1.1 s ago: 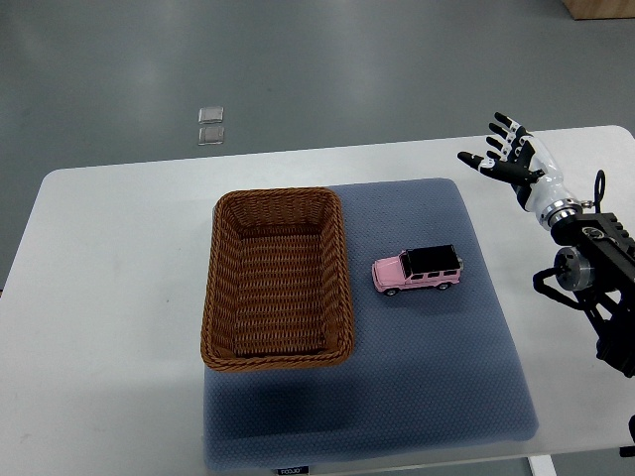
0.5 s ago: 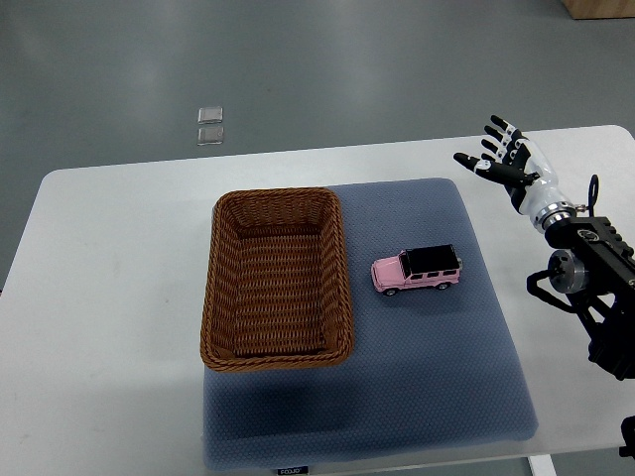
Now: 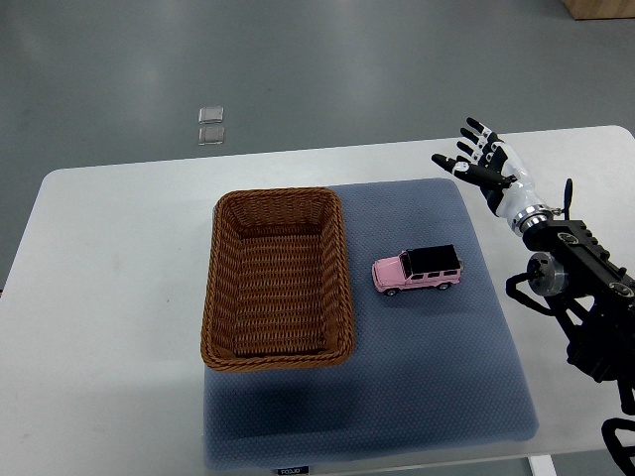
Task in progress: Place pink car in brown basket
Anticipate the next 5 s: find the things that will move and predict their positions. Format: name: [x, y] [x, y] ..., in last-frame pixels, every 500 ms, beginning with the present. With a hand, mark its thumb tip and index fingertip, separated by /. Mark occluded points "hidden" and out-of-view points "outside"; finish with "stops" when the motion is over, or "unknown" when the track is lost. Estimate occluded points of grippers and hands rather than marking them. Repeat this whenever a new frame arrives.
pink toy car: [418, 270] [418, 270] [418, 270] [418, 270] [418, 270] [418, 270] [418, 270] [418, 270] [417, 263] [419, 242] [399, 194]
white and black robot hand: [434, 158]/[468, 120] [440, 156]/[475, 117] [450, 152]/[483, 107] [442, 185]/[447, 118] [434, 235]/[408, 163] [436, 283]/[385, 217] [435, 286]/[389, 231] [435, 288]/[394, 244] [435, 278]/[402, 240] [436, 256]/[411, 218] [418, 211]/[398, 166]

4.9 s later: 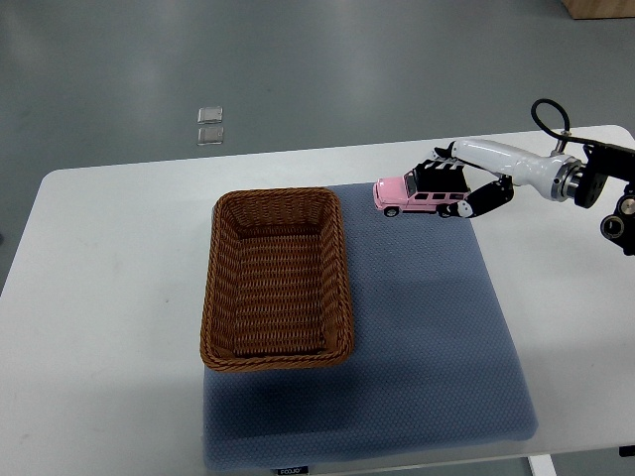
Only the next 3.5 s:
pink toy car: [422, 191] [315, 202] [267, 246] [272, 264] [282, 271] stops
white and black robot hand: [440, 209]/[422, 165] [339, 217]/[312, 173] [292, 254]/[258, 213] [297, 269]/[258, 229] [318, 244]/[268, 188] [357, 166]/[343, 96] [426, 145]/[444, 90] [449, 137]/[477, 98]

